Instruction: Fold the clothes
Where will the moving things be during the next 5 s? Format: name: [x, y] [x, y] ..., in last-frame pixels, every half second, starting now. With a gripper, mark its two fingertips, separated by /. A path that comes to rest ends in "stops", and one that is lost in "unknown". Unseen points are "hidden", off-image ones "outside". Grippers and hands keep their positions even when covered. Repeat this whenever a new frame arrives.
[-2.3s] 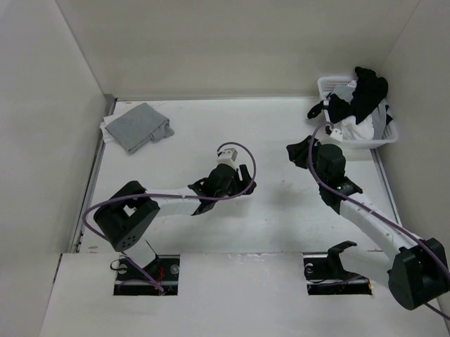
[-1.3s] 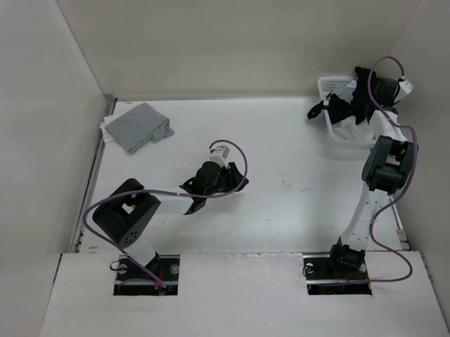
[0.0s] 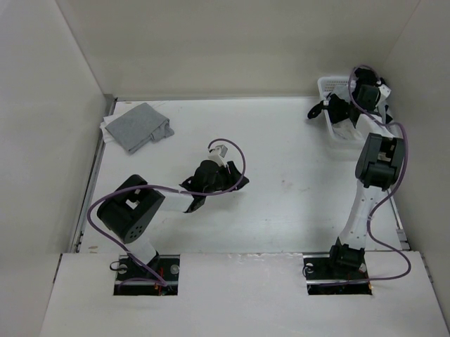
black tank top: [354, 99] [346, 95] [282, 133] [233, 192] [233, 192] [233, 192] [233, 192] [231, 184] [224, 173] [212, 168] [228, 173]
robot's left gripper: [241, 180]/[248, 180] [241, 181]/[248, 181] [208, 154]/[215, 152] [184, 177]/[190, 174] [216, 219]/[226, 223] [220, 232]/[223, 234] [214, 230]/[217, 230] [214, 224]/[216, 224] [177, 143]/[179, 143] [108, 97]/[111, 96] [176, 85]/[178, 84]
robot's right gripper: [354, 113]/[354, 113] [361, 74]/[361, 74] [301, 101]/[301, 101] [264, 152]/[270, 154] [270, 194]/[273, 194] [251, 207]/[253, 207] [230, 213]/[237, 211] [234, 203]/[234, 203] [279, 154]/[279, 154] [300, 116]/[300, 116] [283, 74]/[283, 74]

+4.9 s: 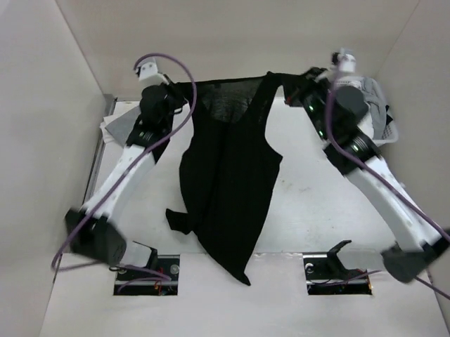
black tank top: [227, 176] [227, 182] [227, 185] [227, 185] [231, 184] [236, 174] [238, 164] stops
robot's left gripper: [176, 85]/[178, 84] [180, 113]/[191, 109] [174, 189]/[190, 184] [188, 198]/[192, 197] [189, 184]/[191, 183] [186, 146]/[188, 145] [179, 152]/[185, 149] [166, 188]/[175, 182] [170, 179]/[174, 176] [168, 172]/[170, 170] [172, 175]/[173, 174]
robot's right gripper: [282, 74]/[282, 74] [269, 109]/[271, 111] [267, 201]/[274, 202] [263, 197]/[263, 197] [273, 183]/[273, 183] [278, 150]/[278, 150] [280, 155]/[281, 156] [276, 178]/[276, 178] [276, 188]/[279, 189] [284, 194]/[290, 197] [277, 200]/[282, 202]

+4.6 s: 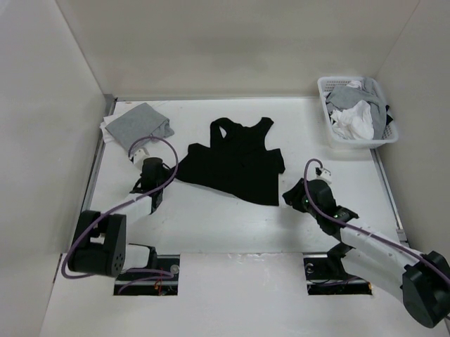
black tank top: [238, 164] [238, 164] [236, 164] [231, 166] [226, 167] [225, 145] [232, 89] [232, 119] [226, 178] [225, 166] [230, 141]
robot's left gripper: [168, 172]/[170, 170] [172, 175]/[173, 174] [173, 173]/[174, 172] [134, 120]/[135, 119] [63, 75]/[64, 74] [151, 84]/[153, 83] [120, 41]/[122, 39] [151, 154]/[152, 152] [154, 200]/[155, 199] [166, 153]/[167, 152] [169, 106]/[176, 98]
robot's right gripper: [284, 194]/[290, 197] [277, 200]/[282, 202] [277, 201]/[277, 201] [317, 128]/[317, 128] [407, 67]/[407, 67] [289, 52]/[289, 52] [316, 15]/[316, 15] [287, 162]/[287, 162] [276, 235]/[276, 235] [279, 155]/[279, 155] [278, 106]/[282, 110]

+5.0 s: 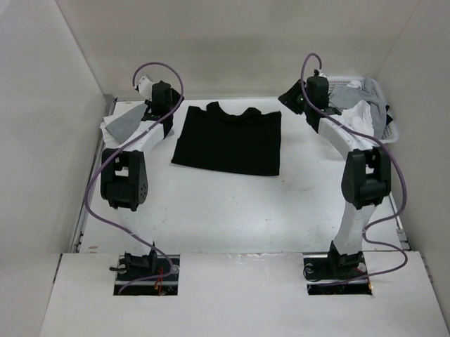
black tank top: [231, 140] [231, 140] [231, 140] [231, 140] [231, 143] [226, 178] [221, 197] [227, 177] [226, 185] [229, 188] [230, 188]
robot's left gripper: [170, 103]/[178, 94] [171, 167]/[177, 161] [170, 168]/[175, 161] [174, 163]/[175, 161] [173, 162]/[174, 161] [142, 146]/[143, 145] [166, 151]/[167, 150] [168, 141]/[169, 139] [160, 177]/[161, 175] [157, 195]/[161, 190] [164, 191]/[168, 186]
robot's right gripper: [279, 99]/[284, 102] [274, 164]/[274, 164] [277, 178]/[282, 181] [278, 173]/[281, 176] [279, 171]/[279, 171] [308, 159]/[308, 159] [282, 155]/[282, 155] [289, 143]/[289, 143] [295, 179]/[295, 179] [294, 193]/[298, 198] [279, 185]/[281, 186]

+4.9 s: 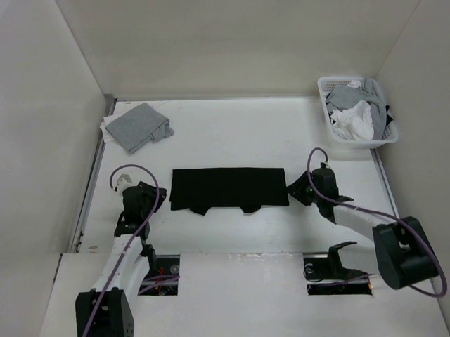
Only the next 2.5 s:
black tank top: [229, 188] [236, 188] [243, 186] [244, 186] [235, 186] [235, 186]
robot's left gripper: [160, 194]/[164, 189] [176, 183]/[181, 179] [204, 180]/[210, 178] [194, 177]/[199, 175] [186, 180]/[191, 177] [180, 187]/[187, 183]
robot's right gripper: [286, 189]/[291, 193] [285, 182]/[285, 182] [298, 162]/[298, 162] [238, 167]/[238, 167] [219, 178]/[223, 179] [293, 169]/[294, 169]

